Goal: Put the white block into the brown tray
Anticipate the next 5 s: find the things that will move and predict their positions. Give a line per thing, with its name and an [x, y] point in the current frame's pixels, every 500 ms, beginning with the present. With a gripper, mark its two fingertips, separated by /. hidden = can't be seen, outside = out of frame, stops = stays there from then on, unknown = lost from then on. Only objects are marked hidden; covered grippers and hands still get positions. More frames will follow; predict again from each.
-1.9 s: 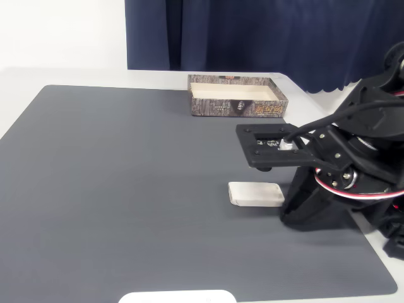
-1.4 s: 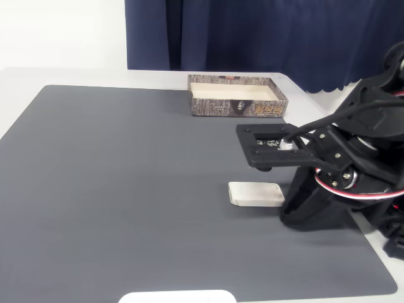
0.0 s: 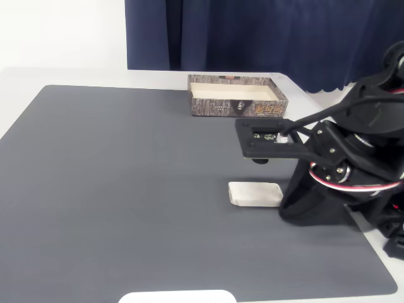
gripper: [291, 215]/[291, 215] [297, 214]/[297, 214] [285, 184]/[285, 184] [274, 174]/[274, 174] [269, 174]/[269, 175] [269, 175]/[273, 181] [264, 171]/[275, 190] [261, 170]/[279, 196] [261, 176]/[278, 202] [251, 179]/[267, 206] [251, 181]/[265, 207]

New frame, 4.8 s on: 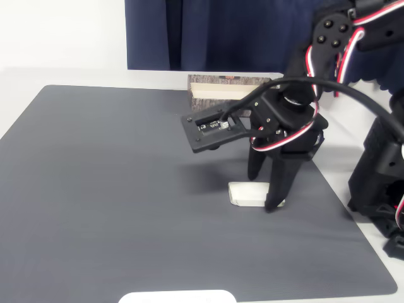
white block: [256, 194] [256, 194] [256, 194] [258, 191] [250, 177] [236, 149] [238, 116] [240, 84] [238, 77] [235, 79] [232, 86]
gripper: [251, 180]/[266, 206] [248, 182]/[263, 208] [248, 185]/[258, 204] [248, 186]/[256, 202] [240, 168]/[246, 183] [223, 130]/[223, 142] [234, 71]/[231, 78] [238, 78]/[236, 84] [238, 67]/[235, 73] [233, 72]/[236, 79] [228, 79]/[232, 86]

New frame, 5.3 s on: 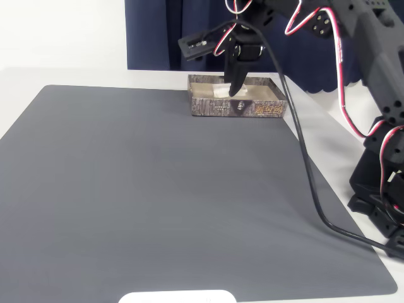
white block: [230, 90] [230, 97] stops
gripper: [227, 89]/[230, 95] [227, 92]/[230, 98] [227, 89]/[231, 98] [227, 88]/[232, 101] [226, 86]/[226, 87] [230, 94]/[230, 94] [247, 144]/[247, 144] [296, 194]/[296, 194] [308, 215]/[308, 215] [302, 225]/[302, 225] [305, 230]/[305, 230]

